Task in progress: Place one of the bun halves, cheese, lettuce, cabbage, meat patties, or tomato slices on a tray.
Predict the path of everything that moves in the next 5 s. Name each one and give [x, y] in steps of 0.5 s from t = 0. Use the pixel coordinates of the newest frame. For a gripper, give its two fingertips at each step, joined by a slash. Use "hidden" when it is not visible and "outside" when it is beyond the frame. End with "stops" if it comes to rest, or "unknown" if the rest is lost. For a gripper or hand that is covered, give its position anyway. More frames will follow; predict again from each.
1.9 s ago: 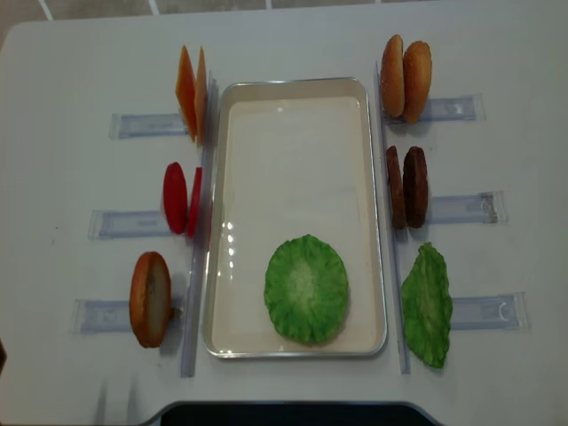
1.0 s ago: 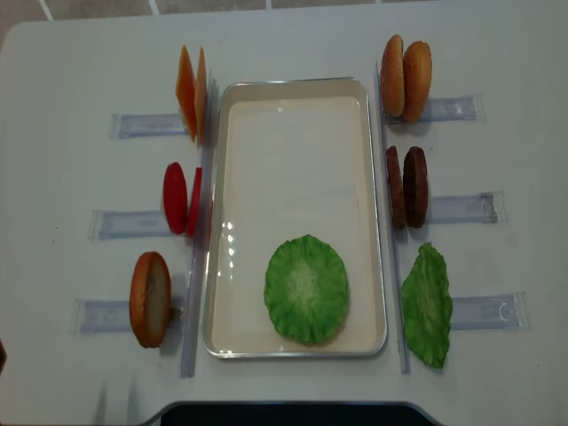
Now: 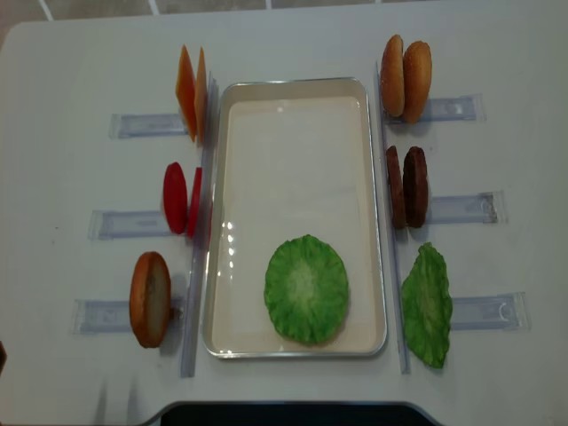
black robot gripper: outside outside outside [0, 341]/[7, 336] [22, 279]/[45, 274] [44, 228]/[76, 223] [55, 186]/[86, 181] [67, 171]/[97, 166] [80, 176]/[110, 171] [123, 178]/[154, 175] [162, 181]/[193, 179]

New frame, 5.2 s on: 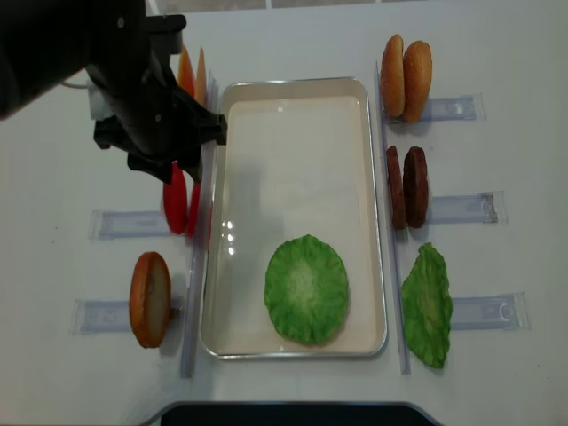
red tomato slice: [194, 202] [194, 202] [194, 202] [194, 202] [191, 203] [189, 206] [200, 209] [240, 221] [274, 241] [291, 257] [301, 273]
black robot gripper: [169, 183]/[199, 182] [178, 190]/[207, 189] [182, 197]/[211, 198] [182, 200]/[210, 203] [183, 200]/[201, 204] [184, 202]/[194, 205] [193, 205]/[203, 205] [231, 220]/[238, 214] [264, 240]/[271, 236] [281, 257]/[287, 253] [290, 272]/[297, 269]

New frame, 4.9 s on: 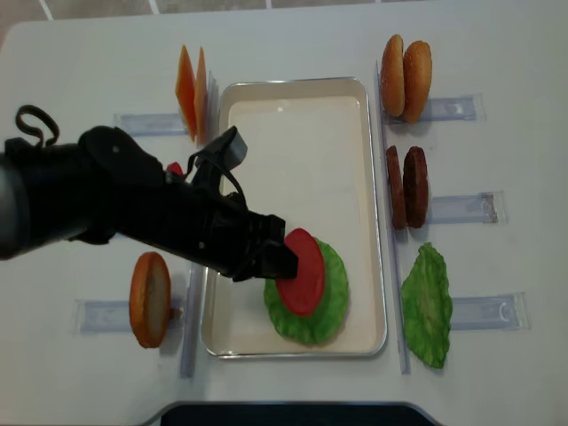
red tomato slice: [300, 272] [306, 281] [310, 286] [306, 292] [301, 296] stops
black robot gripper: [289, 271]/[296, 267] [295, 278]/[302, 276] [299, 282]/[306, 280] [289, 286]/[302, 280] [274, 269]/[292, 261] [236, 221]/[256, 214] [135, 190]/[170, 186] [77, 200]/[119, 196] [52, 218]/[95, 213] [33, 286]/[73, 278] [0, 372]/[32, 359]

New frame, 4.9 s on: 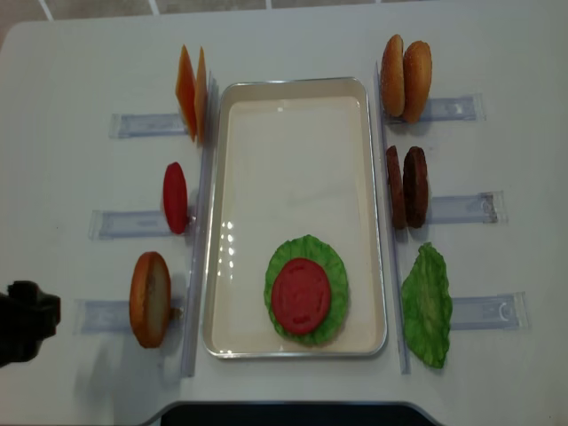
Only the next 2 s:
black robot gripper: [0, 366]/[34, 353] [0, 407]/[20, 389] outside outside outside

